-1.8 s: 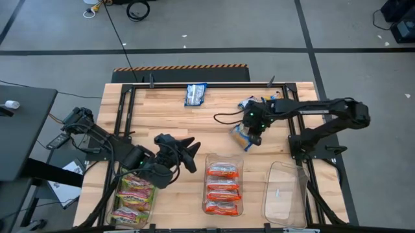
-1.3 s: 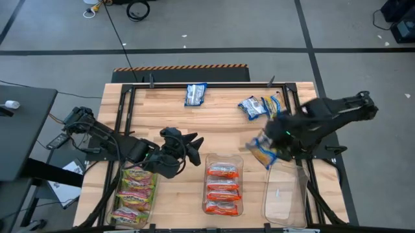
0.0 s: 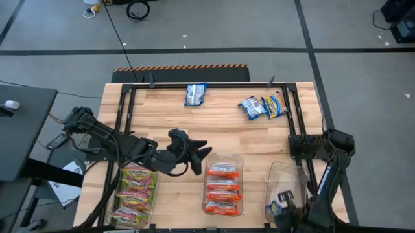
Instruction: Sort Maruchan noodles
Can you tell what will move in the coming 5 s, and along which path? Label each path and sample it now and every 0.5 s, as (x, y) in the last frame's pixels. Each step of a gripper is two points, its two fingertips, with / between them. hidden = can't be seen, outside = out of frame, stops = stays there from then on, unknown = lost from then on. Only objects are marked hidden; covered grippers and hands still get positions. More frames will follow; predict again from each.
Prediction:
blue ramen packet: (278, 208) (278, 200) (279, 191) (279, 182) (281, 169) (283, 164) stops
robot's left gripper: (207, 141)/(212, 147) (209, 147)/(213, 153) (208, 146)/(213, 153) (208, 146)/(213, 153) (209, 149)/(213, 156) (209, 148)/(213, 155) (208, 151)/(212, 158) (208, 152)/(212, 159) (212, 159)/(214, 167) (212, 163)/(214, 173) (212, 159)/(214, 168)
robot's right gripper: (287, 216)/(287, 216) (293, 232)/(290, 227) (289, 224)/(288, 220) (285, 186)/(285, 186) (290, 169)/(290, 169) (290, 164)/(290, 164) (291, 166)/(291, 164) (291, 174)/(292, 167) (265, 144)/(272, 137) (245, 120)/(253, 115) (243, 115)/(247, 110)

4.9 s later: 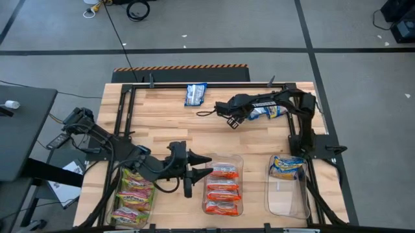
blue ramen packet: (253, 107) (256, 107) (255, 112) (260, 143) (278, 181) (284, 197) (285, 207) stops
robot's left gripper: (212, 160)/(214, 169) (213, 151)/(217, 160) (213, 151)/(216, 160) (208, 156)/(212, 164) (208, 147)/(213, 155) (207, 141)/(213, 146) (208, 139)/(214, 143) (208, 138)/(214, 145) (200, 132)/(203, 140) (187, 120)/(192, 127) (183, 106)/(187, 112)
robot's right gripper: (242, 116)/(247, 111) (248, 111)/(251, 106) (250, 113)/(251, 113) (257, 136)/(257, 136) (288, 184)/(288, 184) (291, 200)/(291, 200) (291, 210)/(290, 209) (285, 199)/(284, 192) (260, 119)/(265, 115) (264, 109)/(269, 106) (265, 110)/(269, 108)

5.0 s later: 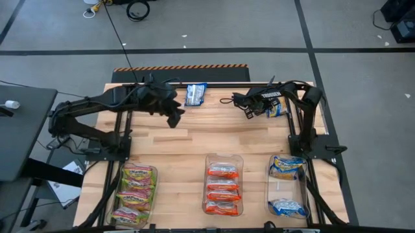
blue ramen packet: (274, 106) (262, 111) (248, 116) (249, 121) (255, 126) (251, 122) (250, 122) (250, 122) (250, 123) (251, 124) (258, 128)
robot's left gripper: (183, 106)/(187, 112) (169, 109)/(172, 116) (168, 115)/(171, 123) (173, 123)/(177, 132) (197, 122)/(200, 130) (207, 127)/(210, 135) (207, 128)/(209, 136) (207, 127)/(210, 135) (209, 122)/(212, 130) (209, 122)/(212, 129) (209, 117)/(213, 125)
robot's right gripper: (265, 110)/(269, 108) (268, 108)/(268, 108) (258, 108)/(258, 108) (257, 116)/(257, 116) (258, 121)/(258, 121) (252, 116)/(253, 116) (249, 118)/(253, 119) (251, 119)/(254, 116) (254, 125)/(250, 115) (254, 123)/(251, 117) (263, 120)/(263, 120)

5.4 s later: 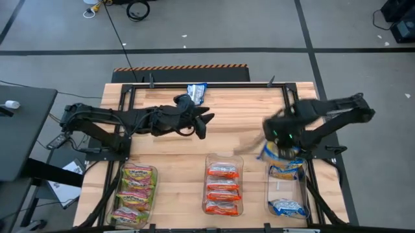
blue ramen packet: (278, 154) (284, 177) hidden (285, 187) (285, 187) (285, 189) (285, 186) (285, 185) (285, 182) (285, 178) (284, 169)
robot's left gripper: (209, 109)/(214, 115) (221, 129)/(223, 137) (204, 150)/(205, 160) (190, 125)/(195, 131) (186, 98)/(192, 103) (185, 97)/(192, 101) (185, 98)/(191, 103) (185, 98)/(191, 103) (181, 102)/(187, 107) stops
robot's right gripper: (279, 149)/(279, 149) (296, 179)/(296, 179) (288, 194)/(288, 192) (293, 199)/(293, 192) (286, 174)/(286, 166) (284, 176)/(282, 170) (287, 171)/(287, 171) (286, 170)/(286, 168) (280, 194)/(283, 191) (283, 198)/(290, 196) (280, 182)/(287, 181)

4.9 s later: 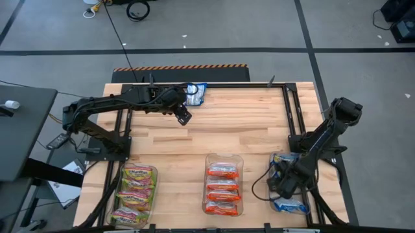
blue ramen packet: (289, 205) (279, 198) stops
blue ramen packet: (195, 95) (195, 95) (195, 95) (196, 95) (198, 96) (208, 104) (226, 120) (231, 132) (230, 136) (228, 139) (243, 146)
robot's left gripper: (181, 104)/(186, 110) (181, 104)/(187, 109) (195, 94)/(202, 98) (192, 98)/(199, 101) (193, 103)/(199, 106) (196, 107)/(197, 108) (219, 126)/(219, 127) (224, 140)/(224, 142) (224, 142)/(224, 144) (224, 143)/(223, 145) (225, 131)/(223, 137)
robot's right gripper: (281, 188)/(288, 187) (280, 176)/(287, 175) (282, 174)/(291, 172) (271, 163)/(280, 161) (265, 167)/(273, 165) (250, 150)/(252, 140) (240, 135)/(239, 121) (239, 145)/(232, 125) (228, 145)/(223, 124) (225, 150)/(220, 132) (224, 143)/(222, 133)

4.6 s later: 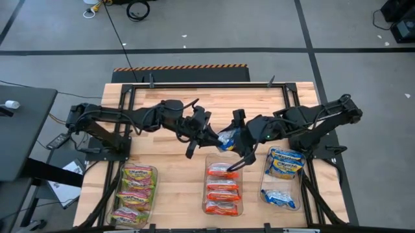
blue ramen packet: (228, 139) (247, 147) (264, 158) (278, 180) (282, 184) (283, 184) (282, 189) stops
clear plastic tray with orange ramen packets: (223, 185) (223, 185) (223, 185) (223, 185) (223, 185) (223, 185) (223, 185) (223, 185) (223, 186) (220, 187) (214, 188)
robot's left gripper: (224, 143)/(223, 144) (223, 126)/(221, 133) (185, 96)/(187, 106) (188, 109)/(190, 118) (186, 106)/(187, 116) (196, 118)/(197, 126) (225, 150)/(225, 157) (228, 153)/(229, 160) (226, 140)/(229, 146) (218, 148)/(220, 154) (210, 142)/(213, 149)
robot's right gripper: (225, 149)/(221, 132) (225, 142)/(224, 134) (276, 169)/(278, 162) (284, 191)/(286, 186) (290, 192)/(290, 180) (285, 150)/(287, 139) (284, 152)/(285, 141) (276, 151)/(277, 141) (268, 146)/(270, 137) (260, 153)/(261, 144) (246, 177)/(246, 167)

